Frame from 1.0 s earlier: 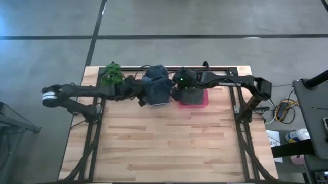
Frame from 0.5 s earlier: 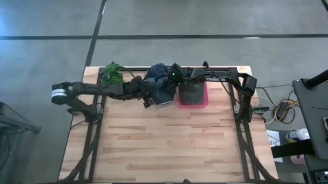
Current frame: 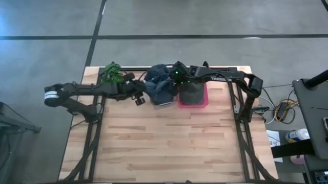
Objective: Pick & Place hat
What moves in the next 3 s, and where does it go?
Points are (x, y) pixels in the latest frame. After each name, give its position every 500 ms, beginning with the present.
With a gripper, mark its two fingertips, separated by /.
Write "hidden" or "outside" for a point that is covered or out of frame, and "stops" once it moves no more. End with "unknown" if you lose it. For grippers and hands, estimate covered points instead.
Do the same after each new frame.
robot's left gripper: (141, 84)/(143, 88) (140, 82)/(143, 86) (137, 82)/(140, 85) (143, 86)/(144, 89) (144, 91)/(145, 95) (143, 89)/(144, 93) (142, 89)/(144, 92)
robot's right gripper: (169, 85)/(172, 80) (173, 89)/(175, 82) (191, 105)/(192, 98) (204, 117)/(201, 110) (210, 120)/(206, 113) (206, 114)/(205, 108) (205, 116)/(204, 110)

